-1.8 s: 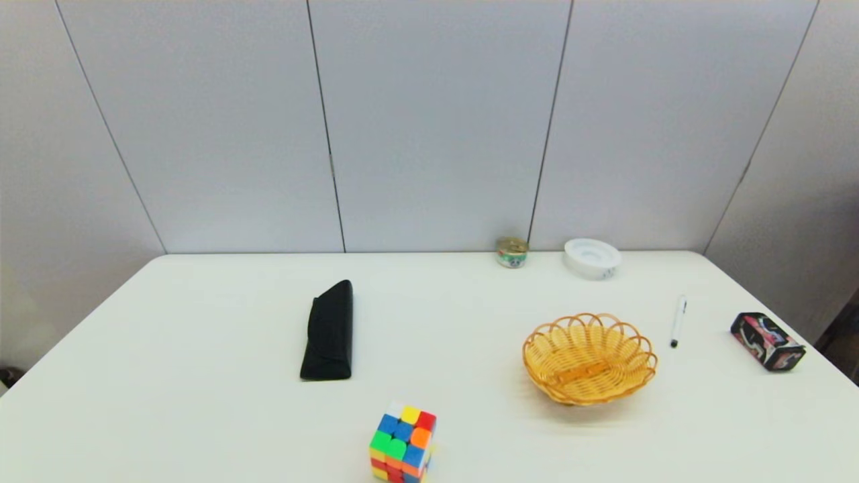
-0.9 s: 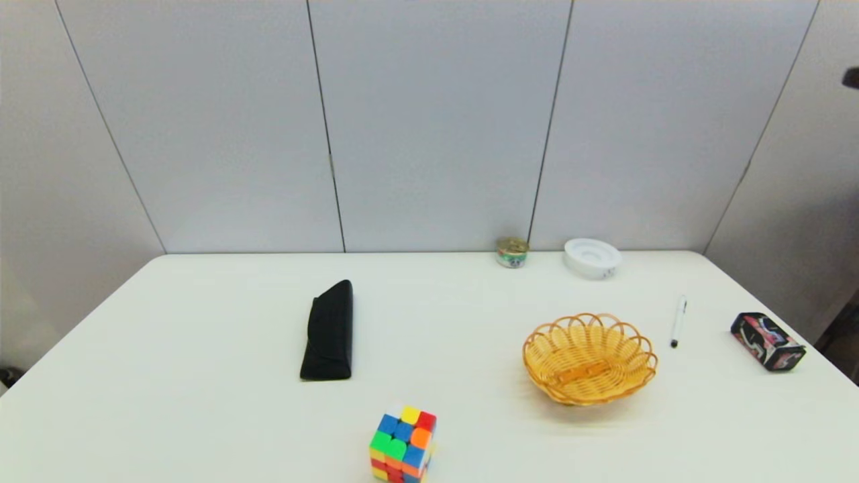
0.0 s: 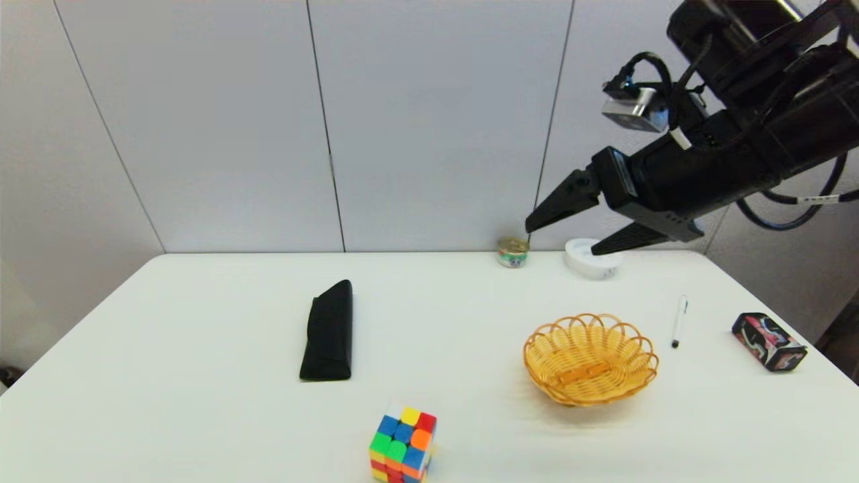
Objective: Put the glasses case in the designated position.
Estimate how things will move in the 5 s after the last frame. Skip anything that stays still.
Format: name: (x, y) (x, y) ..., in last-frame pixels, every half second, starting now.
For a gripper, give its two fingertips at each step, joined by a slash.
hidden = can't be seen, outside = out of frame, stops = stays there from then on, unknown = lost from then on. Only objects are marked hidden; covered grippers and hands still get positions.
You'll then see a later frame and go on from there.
robot's right gripper: (530, 233)/(593, 253) (450, 288)/(520, 292) (390, 307)/(463, 293) (352, 344)/(429, 320) (338, 339)/(415, 334) (309, 311)/(381, 309) (313, 311)/(382, 310) (307, 320)/(375, 314) (308, 344)/(374, 325) (297, 350)/(362, 334) (295, 340)/(359, 328)

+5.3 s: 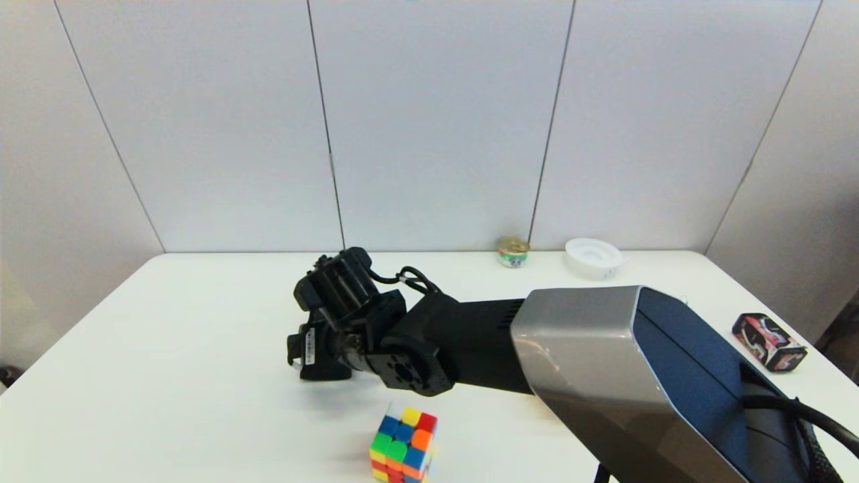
black glasses case: (329, 333) (329, 333) (329, 334) (333, 334) hidden hidden hidden (555, 206) (586, 223) (617, 240) (597, 255)
robot's right gripper: (294, 342)/(358, 329) (302, 346)/(363, 331) (303, 350)/(363, 334) (311, 354)/(355, 341) (322, 350)/(347, 343) (337, 301)/(357, 298) (426, 251)/(443, 246) (564, 230)/(577, 222) (635, 233)/(637, 219) (651, 263)/(644, 245) (631, 274)/(623, 257)

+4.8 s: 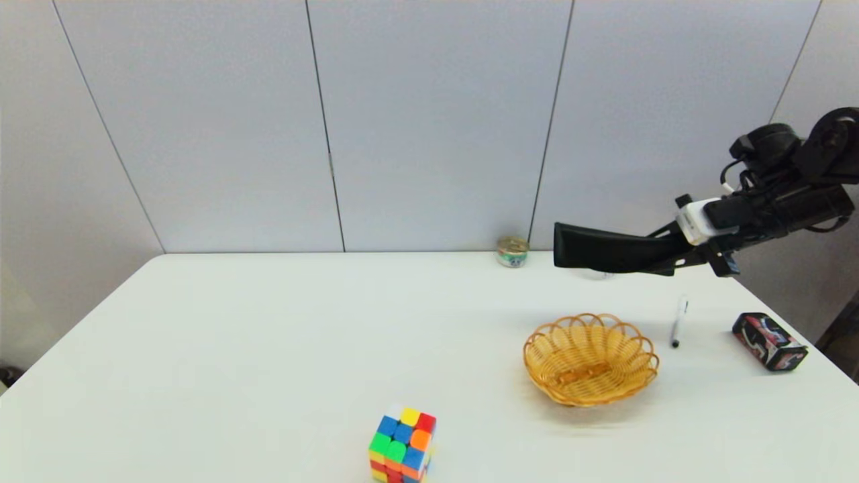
black glasses case: (612, 250) (576, 267) (542, 299) stops
robot's right gripper: (644, 268)/(636, 251) (607, 281)/(599, 264) (604, 294)/(587, 259) (617, 292)/(594, 240) (691, 264)/(684, 204) (770, 295)/(817, 241) outside outside outside outside outside

